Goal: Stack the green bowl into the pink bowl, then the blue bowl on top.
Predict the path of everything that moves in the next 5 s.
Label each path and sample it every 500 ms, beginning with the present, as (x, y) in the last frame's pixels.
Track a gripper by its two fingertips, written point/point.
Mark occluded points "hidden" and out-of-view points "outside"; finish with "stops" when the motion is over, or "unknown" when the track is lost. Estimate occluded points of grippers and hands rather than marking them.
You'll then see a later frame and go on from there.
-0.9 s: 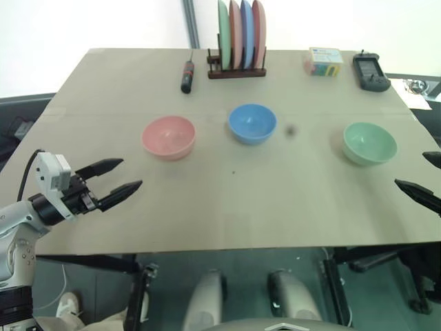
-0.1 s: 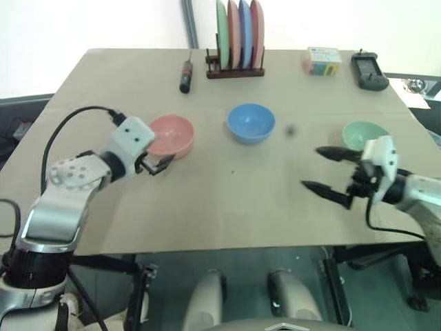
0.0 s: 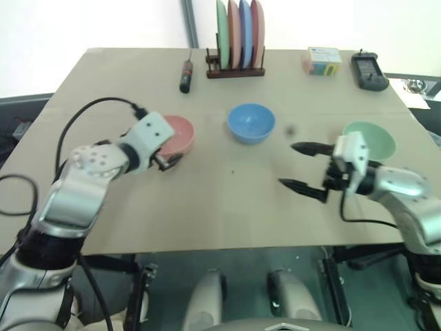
pink bowl: (169, 138) (165, 134) (216, 152) (244, 173) (241, 173) (240, 173) stops
green bowl: (369, 143) (369, 143) (369, 143) (367, 142) (365, 141) (366, 138) (276, 137) (244, 162) (236, 175) stops
blue bowl: (252, 123) (252, 123) (252, 123) (252, 123) (247, 123) (247, 123) (247, 123) (247, 123) (242, 123) (242, 122) (255, 118)
left gripper: (156, 138)/(183, 154) (170, 145)/(179, 152) (218, 174)/(222, 178) (238, 181)/(234, 208) (221, 150)/(226, 186) (215, 137)/(225, 175) (187, 149)/(197, 183) (177, 155)/(185, 188) (168, 159)/(178, 191) (157, 164)/(170, 195) (154, 162)/(169, 192)
right gripper: (290, 146)/(278, 179) (266, 143)/(255, 177) (285, 149)/(271, 181) (311, 150)/(292, 179) (341, 142)/(323, 157) (349, 140)/(340, 147) (270, 152)/(261, 160) (245, 145)/(239, 174) (254, 127)/(251, 160) (255, 127)/(255, 142) (265, 134)/(259, 144)

